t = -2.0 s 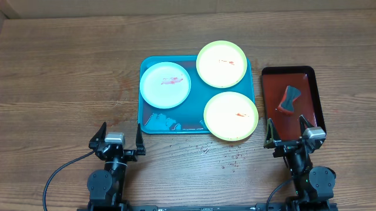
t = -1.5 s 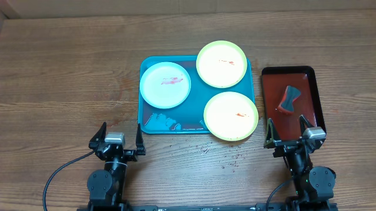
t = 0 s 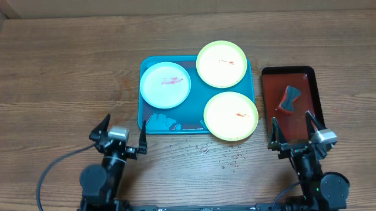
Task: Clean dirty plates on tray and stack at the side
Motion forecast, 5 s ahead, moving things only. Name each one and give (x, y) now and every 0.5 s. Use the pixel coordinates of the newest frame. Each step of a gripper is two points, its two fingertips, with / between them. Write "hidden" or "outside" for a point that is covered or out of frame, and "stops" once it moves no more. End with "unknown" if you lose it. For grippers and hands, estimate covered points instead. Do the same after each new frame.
light blue plate: (165, 85) (165, 85) (165, 85) (167, 85) (171, 85) (174, 86) (176, 86) (176, 86) (175, 89) (174, 92) (174, 93)
robot's left gripper: (110, 115)/(143, 121) (115, 86)/(146, 94) (130, 87)/(158, 91) (145, 103)/(159, 98) (145, 112)/(152, 107) (147, 107)/(150, 105) (147, 103)/(153, 100) (149, 96)/(156, 94) (155, 95)/(155, 95) (150, 97)/(150, 97) (149, 98)/(149, 98)
robot's right gripper: (273, 117)/(306, 111) (275, 106)/(309, 101) (261, 89)/(292, 90) (250, 89)/(278, 91) (252, 89)/(275, 90) (252, 89)/(275, 90) (251, 89)/(276, 91) (251, 90)/(276, 91) (252, 93)/(276, 94) (281, 96)/(303, 107) (286, 98)/(303, 105)

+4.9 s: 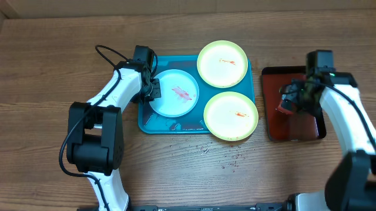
light blue plate: (174, 93) (174, 93) (174, 93) (174, 93) (174, 93) (176, 94) (176, 95) (178, 99) (180, 104) (177, 101) (174, 100)
red sponge with dark scouring pad: (289, 100) (289, 100) (289, 100) (284, 98) (267, 80) (217, 77) (189, 89) (183, 99) (176, 105) (184, 101) (189, 99)
robot's left gripper: (149, 98)/(149, 98) (149, 98)/(149, 98) (149, 98)/(149, 97) (149, 97)/(149, 97) (149, 97)/(149, 97) (154, 98)/(154, 98) (152, 100)/(152, 100) (152, 104)/(152, 104) (157, 105)/(157, 105) (151, 101)/(151, 101) (150, 101)/(150, 101)
robot's right gripper: (287, 99)/(306, 107) (283, 97)/(297, 101) (285, 97)/(295, 101) (287, 105)/(290, 106) (282, 91)/(283, 91) (203, 78)/(203, 78) (190, 96)/(190, 96) (182, 98)/(183, 98) (174, 109)/(174, 109) (191, 98)/(191, 98) (185, 107)/(185, 107)

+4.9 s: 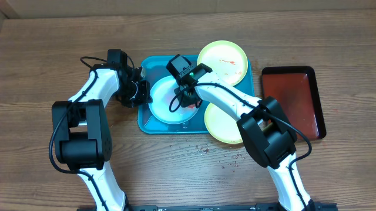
red sponge with dark scouring pad: (189, 99) (189, 100) (188, 100) (187, 101) (184, 100) (181, 100) (181, 94) (177, 99) (178, 97) (176, 94) (171, 101)
robot's right gripper: (191, 101)/(191, 101) (163, 117)/(163, 117) (187, 89)/(187, 89) (191, 98)/(191, 98) (178, 111)/(178, 111) (184, 101)/(184, 100) (189, 87)/(189, 86) (181, 104)/(181, 104) (177, 108)/(177, 108) (179, 89)/(179, 89) (166, 111)/(166, 111)

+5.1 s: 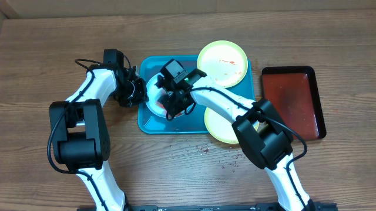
light blue plate: (170, 94) (170, 93) (170, 94) (171, 94) (172, 93) (170, 89) (165, 79) (158, 68) (148, 52) (150, 46) (152, 46)
red sponge with dark scouring pad: (170, 103) (180, 90) (170, 94) (191, 80) (211, 67) (227, 58) (236, 57) (243, 56) stops
robot's left gripper: (147, 100)/(147, 99) (147, 99)/(147, 99) (147, 99)/(147, 99) (146, 98)/(148, 97) (149, 96)/(150, 96) (145, 77)/(145, 77) (133, 56)/(133, 56) (138, 56)/(138, 56) (133, 45)/(133, 45) (138, 39)/(138, 39) (140, 40)/(140, 40)
robot's right gripper: (173, 111)/(173, 111) (185, 84)/(185, 84) (172, 97)/(172, 97) (181, 96)/(181, 96) (210, 61)/(210, 61) (230, 60)/(230, 60) (237, 58)/(237, 58) (243, 56)/(243, 56) stops

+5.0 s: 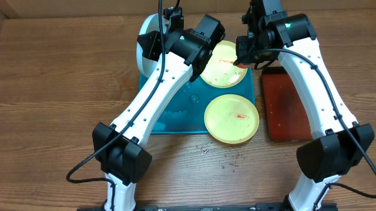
light blue plate: (152, 46) (164, 68) (102, 67) (107, 88) (108, 93) stops
yellow plate: (222, 64) (222, 64) (222, 64) (222, 64) (222, 64) (222, 64) (222, 64) (222, 64) (223, 67) (208, 72) (192, 80)
red sponge with dark scouring pad: (243, 56) (243, 56) (243, 56) (243, 56) (244, 56) (245, 56) (246, 58) (247, 59) (247, 60) (246, 60) (223, 67)
robot's left gripper: (140, 40)/(140, 40) (137, 61)/(138, 61) (77, 75)/(77, 75) (85, 100)/(85, 100) (83, 113)/(91, 106) (114, 70)/(132, 64) (184, 65)/(200, 63) (195, 68)/(207, 67) (199, 70)/(200, 70) (189, 72)/(190, 72) (164, 87)/(165, 87)
robot's right gripper: (243, 57)/(243, 57) (243, 57)/(243, 57) (243, 57)/(243, 57) (243, 57)/(243, 57) (243, 58)/(243, 58) (244, 57)/(245, 57) (246, 58)/(246, 58) (247, 60)/(247, 60) (247, 61)/(247, 61) (247, 61)/(247, 61) (225, 67)/(225, 67)

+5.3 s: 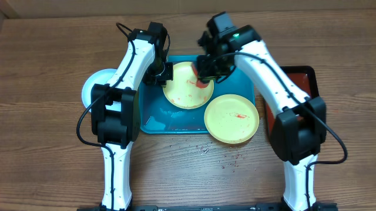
red sponge with dark scouring pad: (200, 75) (199, 86) (189, 90) (182, 92) (191, 84) (195, 80) (189, 82) (183, 84) (190, 94) (186, 90) (180, 87)
robot's left gripper: (164, 86)/(164, 86) (163, 86)/(163, 86) (162, 87)/(162, 87) (161, 87)/(161, 87) (159, 87)/(159, 87) stops
robot's right gripper: (200, 79)/(200, 79) (198, 89)/(198, 89) (189, 87)/(189, 87) (184, 98)/(184, 98) (202, 83)/(202, 83) (184, 94)/(184, 94) (201, 89)/(201, 89) (180, 89)/(181, 89) (192, 102)/(192, 102) (194, 82)/(195, 82) (181, 99)/(181, 99)

